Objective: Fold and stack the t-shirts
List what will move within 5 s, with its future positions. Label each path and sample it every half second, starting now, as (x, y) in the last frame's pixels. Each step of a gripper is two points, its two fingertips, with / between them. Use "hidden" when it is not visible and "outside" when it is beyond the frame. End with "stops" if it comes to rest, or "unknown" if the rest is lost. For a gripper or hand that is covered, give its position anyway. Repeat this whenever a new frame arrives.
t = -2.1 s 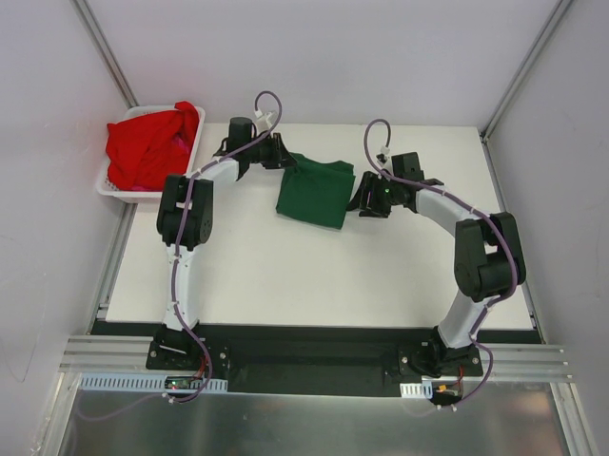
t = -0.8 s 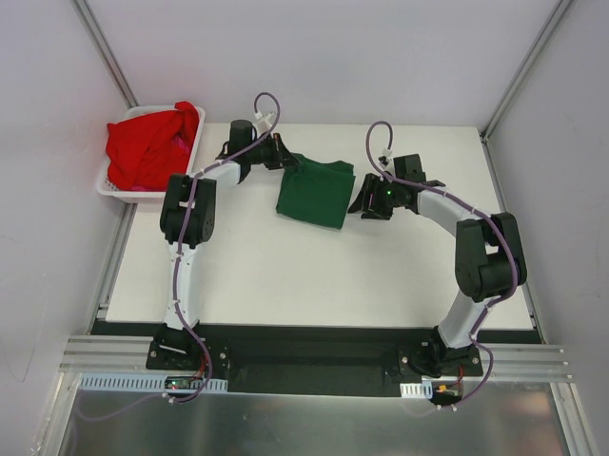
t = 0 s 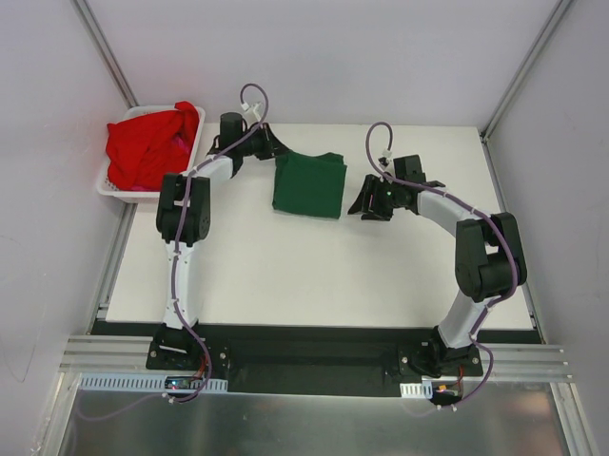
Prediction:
folded green t-shirt: (309, 184) (306, 181) (306, 181) (306, 181) (307, 182) (307, 183) (313, 201) (318, 213) (324, 226) (329, 237) (329, 237)
robot's left gripper: (289, 149)/(289, 149) (277, 152)/(290, 148) (274, 146)/(287, 144) (286, 143)/(286, 143) (295, 143)/(296, 143) (298, 161)/(299, 161) (299, 184)/(299, 184) (312, 213)/(313, 213) (295, 191)/(317, 196) (308, 209)/(324, 216) (321, 217)/(327, 220)
robot's right gripper: (350, 212)/(362, 217) (350, 213)/(362, 217) (350, 217)/(362, 221) (350, 217)/(362, 221) (351, 217)/(362, 221) (353, 217)/(365, 221) (355, 215)/(366, 219) (356, 215)/(368, 219) (359, 215)/(371, 219) (362, 220)/(374, 224) (367, 226)/(381, 229)

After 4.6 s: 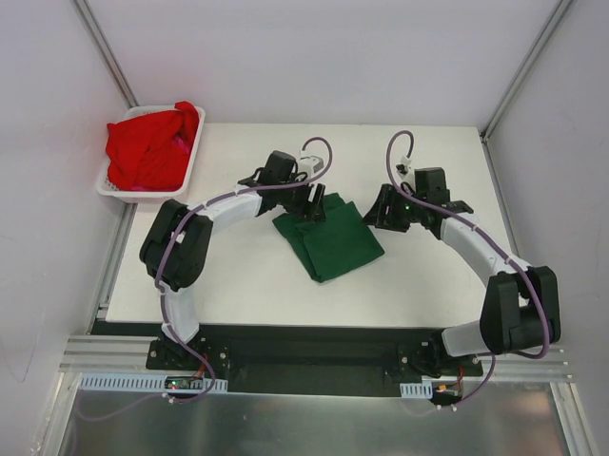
folded green t-shirt: (329, 237) (329, 237) (329, 237) (327, 236) (320, 235) (315, 233) stops
robot's left gripper: (311, 211)/(326, 218) (323, 219)/(327, 221) (326, 221)/(326, 221) (324, 207)/(324, 207) (309, 216)/(310, 217) (298, 211)/(300, 211) (287, 210)/(303, 216) (296, 183)/(297, 183) (326, 206)/(327, 206) (333, 197)/(333, 197) (330, 211)/(331, 211)
robot's right gripper: (363, 221)/(375, 224) (369, 226)/(382, 229) (371, 228)/(385, 231) (371, 230)/(385, 233) (370, 230)/(384, 233) (369, 230)/(382, 234) (369, 230)/(382, 233) (372, 234)/(375, 234) (362, 231)/(362, 231) (343, 227)/(343, 227) (330, 227)/(330, 227)

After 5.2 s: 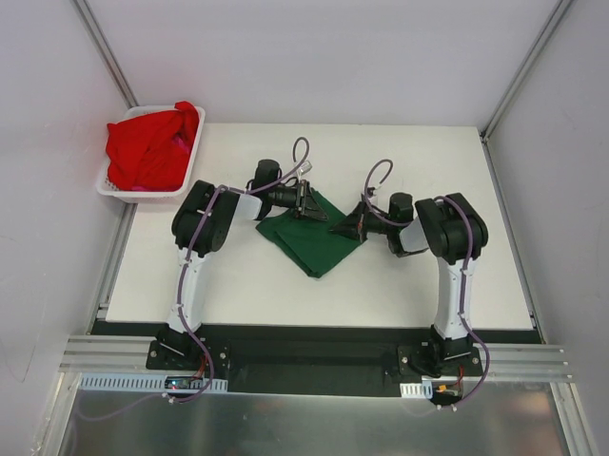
robot's left gripper: (329, 217)/(329, 217) (327, 222)/(327, 222) (328, 209)/(328, 208) (330, 202)/(330, 202) (330, 208)/(330, 208) (329, 212)/(329, 212) (327, 211)/(327, 211) (325, 197)/(325, 196) (303, 200)/(317, 202) (263, 249)/(287, 249) (261, 263)/(287, 260)
robot's right gripper: (328, 228)/(328, 228) (328, 230)/(328, 230) (329, 217)/(329, 217) (322, 246)/(322, 246) (317, 262)/(317, 262) (318, 270)/(318, 270) (316, 270)/(316, 270) (328, 260)/(328, 260) (344, 253)/(360, 250) (346, 256)/(363, 253) (346, 239)/(356, 236)

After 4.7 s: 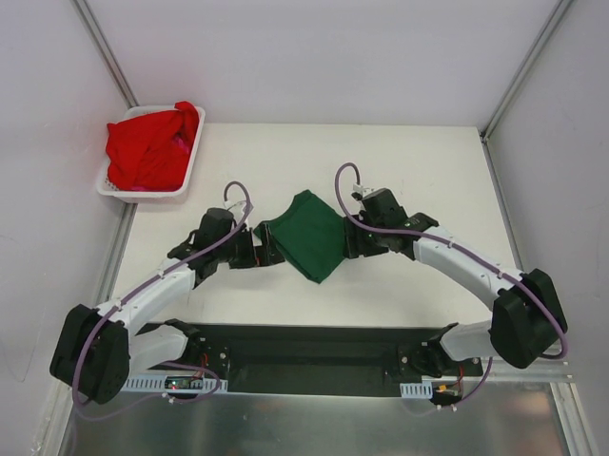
robot's left gripper: (258, 260)/(284, 258) (267, 263)/(292, 259) (271, 268)/(297, 263) (281, 258)/(306, 252) (285, 252)/(310, 247) (291, 241)/(317, 239) (288, 244)/(314, 242) (267, 239)/(296, 239) (264, 247)/(294, 248) (266, 252)/(294, 252) (276, 247)/(304, 247)
robot's right gripper: (344, 254)/(361, 250) (357, 221)/(358, 221) (367, 220)/(367, 220) (361, 228)/(361, 228) (355, 242)/(355, 242) (350, 263)/(350, 263) (365, 251)/(380, 249) (373, 248)/(388, 252) (359, 244)/(370, 251) (351, 236)/(360, 244) (344, 235)/(354, 242)

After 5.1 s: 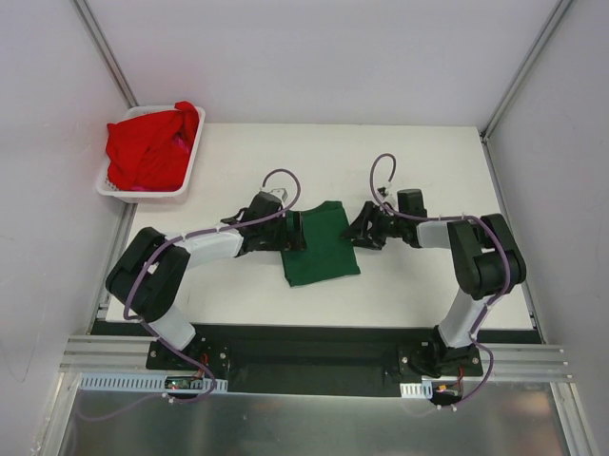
folded green t-shirt: (317, 243) (313, 245) (308, 248) (301, 250) (299, 250) (299, 250) (316, 221) (349, 192) (383, 169) (421, 164) (443, 156)
robot's left gripper: (279, 245)/(306, 245) (281, 243)/(308, 244) (281, 243)/(308, 244) (281, 243)/(308, 244) (280, 242)/(308, 243) (261, 215)/(291, 216) (247, 228)/(277, 228) (243, 230)/(274, 230) (239, 230)/(269, 229) (236, 230)/(266, 228) (233, 234)/(264, 231)
robot's right gripper: (341, 236)/(351, 243) (330, 241)/(340, 247) (317, 246)/(327, 252) (306, 254)/(313, 258) (307, 260)/(308, 261) (307, 259)/(308, 260) (326, 228)/(328, 229) (357, 201)/(359, 202) (388, 178)/(389, 181) (430, 172)/(431, 174) (441, 160)/(442, 163)

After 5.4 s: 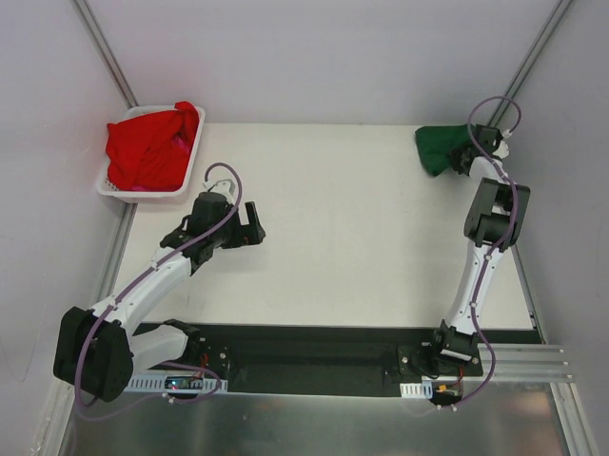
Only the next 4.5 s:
robot's right gripper: (451, 157)/(452, 159) (457, 156)/(458, 159) (454, 149)/(458, 160) (449, 156)/(455, 171) (447, 161)/(455, 178) (460, 149)/(480, 162) (420, 175)/(453, 185) (395, 227)/(429, 230) (391, 251)/(425, 253) (389, 248)/(423, 251)

